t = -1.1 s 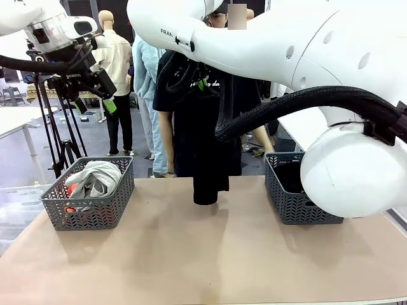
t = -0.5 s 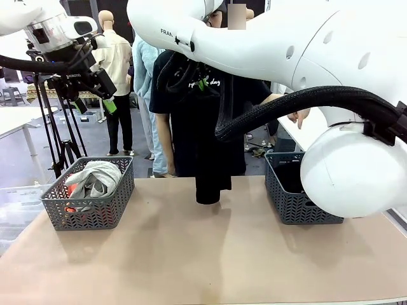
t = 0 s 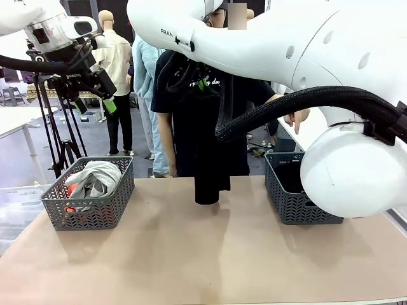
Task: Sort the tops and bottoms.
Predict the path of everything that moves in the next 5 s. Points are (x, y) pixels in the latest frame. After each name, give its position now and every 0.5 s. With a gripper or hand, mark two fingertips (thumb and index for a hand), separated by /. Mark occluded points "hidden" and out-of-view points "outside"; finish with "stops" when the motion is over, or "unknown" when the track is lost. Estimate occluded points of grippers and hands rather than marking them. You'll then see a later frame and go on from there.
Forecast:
black garment: (209, 145) (209, 145) (222, 135) (272, 107) (282, 119) (303, 128) (311, 131) (311, 129) (312, 132) (314, 150) (315, 164)
hand on the right: (291, 126)/(297, 133) (293, 128)/(300, 137) (289, 126)/(296, 135) (287, 120)/(294, 129) (286, 119)/(293, 129) (281, 120)/(288, 130) outside outside outside outside outside
robot's right gripper: (205, 87)/(204, 88) (205, 87)/(204, 88) (216, 77)/(215, 77) (280, 34)/(278, 35) (267, 44)/(266, 45) (312, 60)/(311, 60) (331, 57)/(330, 58) (322, 68)/(320, 68) (327, 65)/(325, 65) (334, 111)/(333, 111) (307, 132)/(306, 132)

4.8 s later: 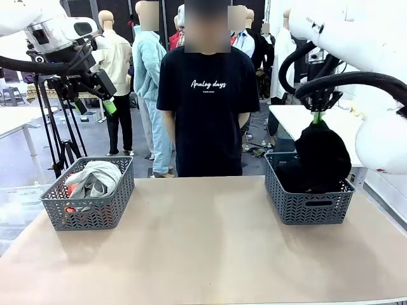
black garment: (316, 161) (313, 169) (312, 172) (311, 174) stops
robot's right gripper: (318, 124)/(317, 124) (305, 139)/(304, 139) (304, 147)/(303, 147) (297, 167)/(296, 167) (304, 155)/(290, 154) (309, 150)/(284, 150) stops

